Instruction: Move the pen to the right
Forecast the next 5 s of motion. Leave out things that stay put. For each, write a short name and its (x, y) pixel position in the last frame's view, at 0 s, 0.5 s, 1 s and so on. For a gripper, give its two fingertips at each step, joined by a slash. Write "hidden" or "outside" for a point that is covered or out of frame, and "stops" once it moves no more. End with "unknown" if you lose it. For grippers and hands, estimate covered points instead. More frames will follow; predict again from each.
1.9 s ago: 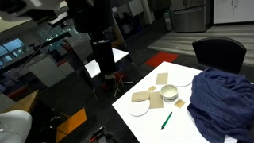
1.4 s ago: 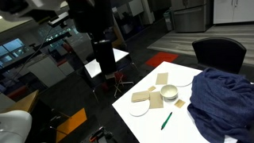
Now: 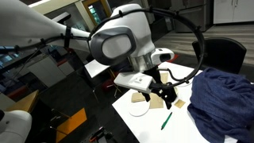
green pen: (167, 121) (167, 121) (167, 121) (167, 121) (167, 121) (167, 121) (167, 121) (167, 121) (166, 121) (166, 120) (162, 111)
gripper: (169, 107)/(150, 101) (171, 110)/(152, 104) (172, 112)/(153, 107) (170, 114)/(154, 110) (167, 119)/(152, 114) (170, 122)/(156, 117) (173, 122)/(159, 117) (173, 121)/(160, 116) (172, 120)/(163, 117) (168, 118)/(166, 117) (165, 110)/(163, 109)

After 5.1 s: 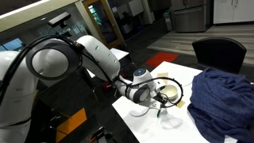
green pen: (161, 108) (154, 95) (151, 89) (149, 88) (148, 88) (147, 87) (146, 86) (144, 84) stops
gripper: (163, 106)/(161, 105) (155, 95)/(154, 94) (152, 88)/(151, 88) (150, 87)/(148, 87) (150, 87)/(148, 87) (150, 86)/(149, 86) (148, 84)/(147, 83) (146, 83)/(145, 82) (145, 82)/(144, 82) (146, 81)/(141, 80) (145, 77)/(138, 76)

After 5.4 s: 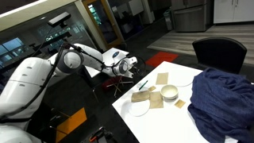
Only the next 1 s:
gripper: (143, 74)/(136, 73) (140, 72)/(133, 71) (138, 71)/(131, 70)

